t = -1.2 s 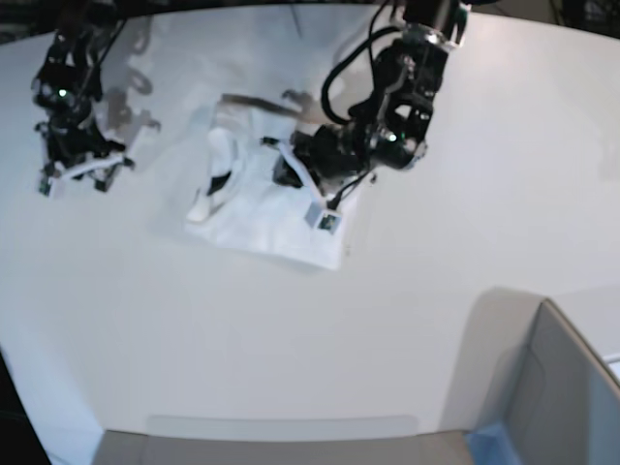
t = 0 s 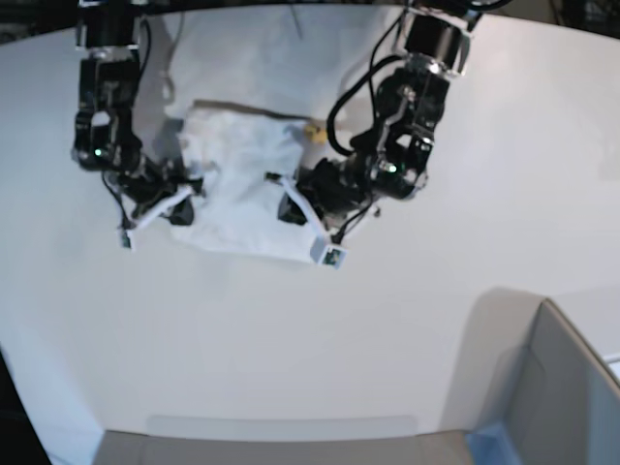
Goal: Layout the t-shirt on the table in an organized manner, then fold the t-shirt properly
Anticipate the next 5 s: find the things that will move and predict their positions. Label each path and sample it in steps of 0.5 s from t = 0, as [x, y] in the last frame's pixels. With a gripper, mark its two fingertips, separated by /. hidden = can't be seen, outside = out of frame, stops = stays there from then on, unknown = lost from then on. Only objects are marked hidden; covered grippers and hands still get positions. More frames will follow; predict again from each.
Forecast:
white t-shirt: [261, 185] [260, 186] [260, 190] [261, 193] [265, 201] [275, 210] [285, 221] [330, 227] [376, 233] [428, 233] [470, 218]
robot's left gripper: [283, 214]/[275, 211] [281, 230]/[273, 227] [283, 228]/[275, 225] [292, 260]/[284, 257] [335, 241]/[327, 239] [355, 151]/[347, 148] [361, 177]/[353, 175] [261, 211]/[253, 207] [328, 210]/[323, 209] [431, 197]/[431, 197] [463, 192]/[462, 192]
robot's right gripper: [183, 222]/[181, 221] [185, 230]/[183, 230] [199, 165]/[198, 165] [220, 155]/[218, 155] [213, 180]/[212, 180] [217, 238]/[216, 238] [240, 243]/[239, 243] [124, 212]/[122, 212] [120, 197]/[119, 197] [121, 201]/[120, 201] [127, 199]/[125, 199]

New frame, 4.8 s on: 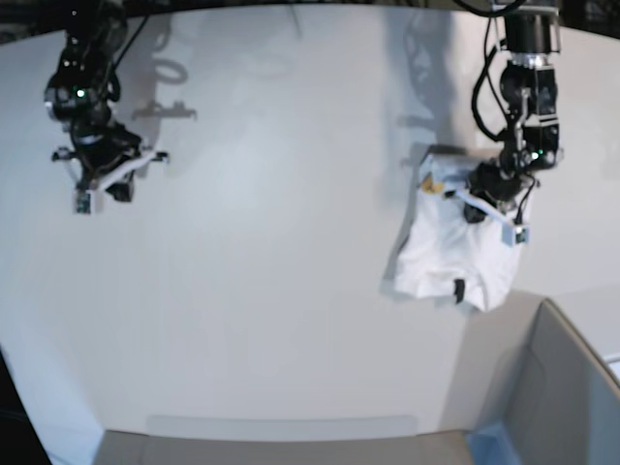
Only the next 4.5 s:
white t-shirt: [465, 228] [477, 204] stops
robot's left gripper: [464, 192]/[463, 192] [477, 199]/[477, 199] [516, 222]/[516, 222] [510, 140]/[510, 140] [571, 75]/[571, 75] [592, 19]/[591, 19] outside outside outside outside
robot's right gripper: [122, 199]/[120, 199] [125, 209]/[124, 209] [157, 216]/[155, 216] [142, 128]/[140, 129] [183, 31]/[181, 32] outside outside outside outside outside

